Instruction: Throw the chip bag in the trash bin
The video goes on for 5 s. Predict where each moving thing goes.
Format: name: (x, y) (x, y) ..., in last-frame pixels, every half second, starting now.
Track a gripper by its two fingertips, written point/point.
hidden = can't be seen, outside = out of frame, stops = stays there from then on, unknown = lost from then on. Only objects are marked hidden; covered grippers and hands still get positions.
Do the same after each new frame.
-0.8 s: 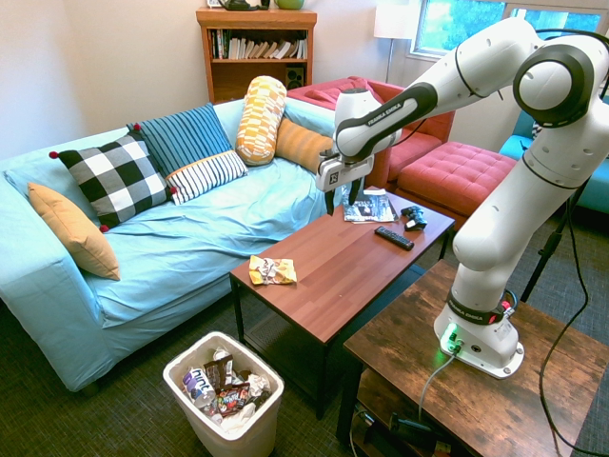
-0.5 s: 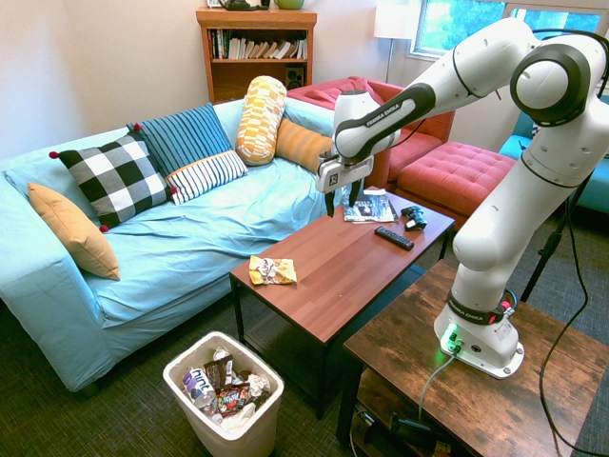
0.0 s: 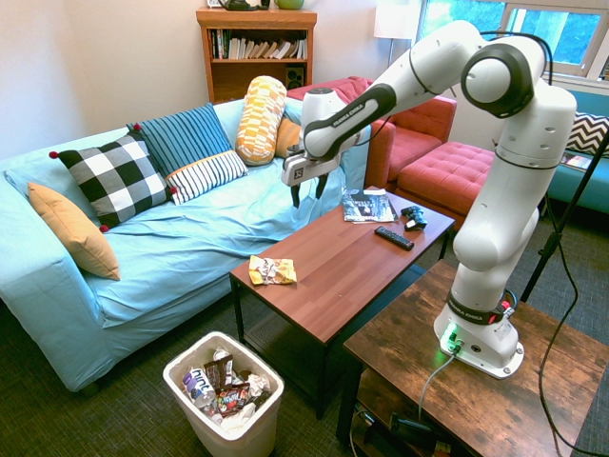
yellow chip bag: (272, 270) (272, 270) (272, 271) (273, 271) (274, 271) (276, 271) (277, 265) (272, 257) (261, 282) (251, 310) (250, 346)
robot gripper: (296, 208)/(318, 198) (273, 240)/(295, 229) (258, 268)/(278, 255) (260, 278)/(279, 266) (262, 279)/(278, 270) (267, 279)/(276, 272) (271, 275)/(273, 271) (266, 265)/(268, 263) (254, 292)/(256, 289) (245, 321)/(247, 317) (245, 356)/(247, 351)

